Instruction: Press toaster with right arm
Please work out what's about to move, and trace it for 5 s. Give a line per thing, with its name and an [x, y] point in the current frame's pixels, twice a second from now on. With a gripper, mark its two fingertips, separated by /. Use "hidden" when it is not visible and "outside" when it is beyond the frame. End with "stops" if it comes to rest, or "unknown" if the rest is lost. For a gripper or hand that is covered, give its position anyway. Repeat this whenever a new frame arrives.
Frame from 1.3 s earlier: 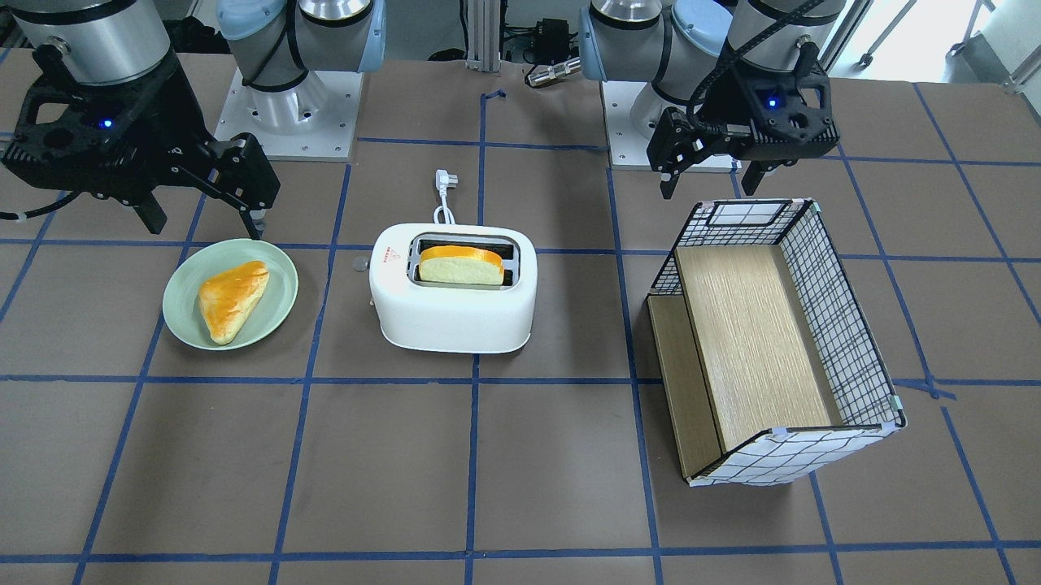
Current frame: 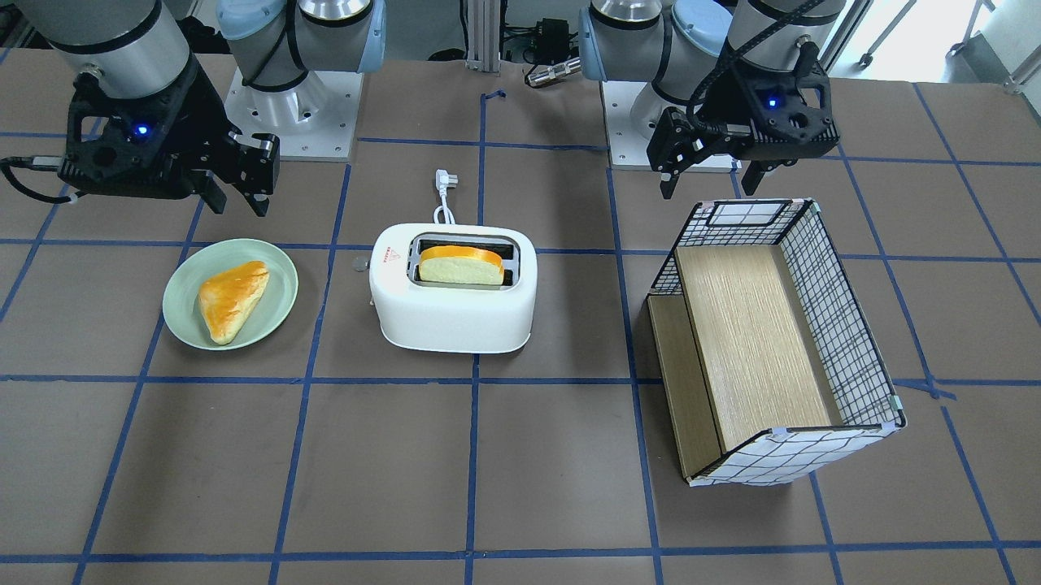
robot's right gripper: [268, 211]/[218, 208] [288, 197]/[288, 197] [297, 202]/[297, 202] [327, 219]/[327, 219] [350, 241]/[350, 241] [358, 255]/[357, 255] [360, 263]/[360, 263] [360, 269]/[360, 269] [361, 272]/[361, 272] [363, 276]/[363, 277] [365, 280]/[365, 280]

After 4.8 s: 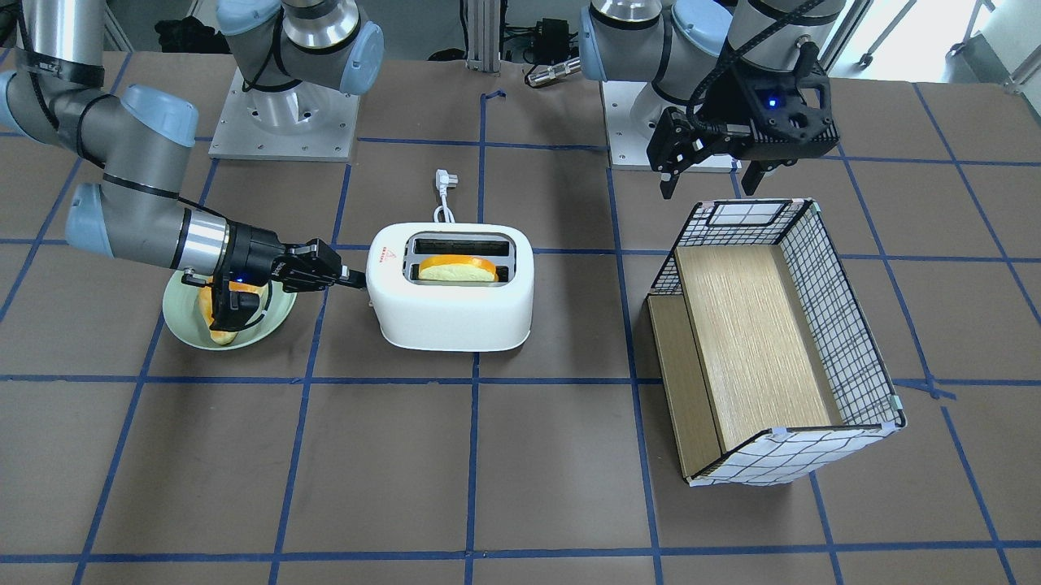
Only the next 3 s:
robot's right gripper: [363, 280]/[363, 280] [367, 279]/[367, 279] [357, 282]/[357, 282] [323, 272]/[323, 272] [255, 227]/[254, 227] [240, 199]/[240, 199] [249, 222]/[247, 221]

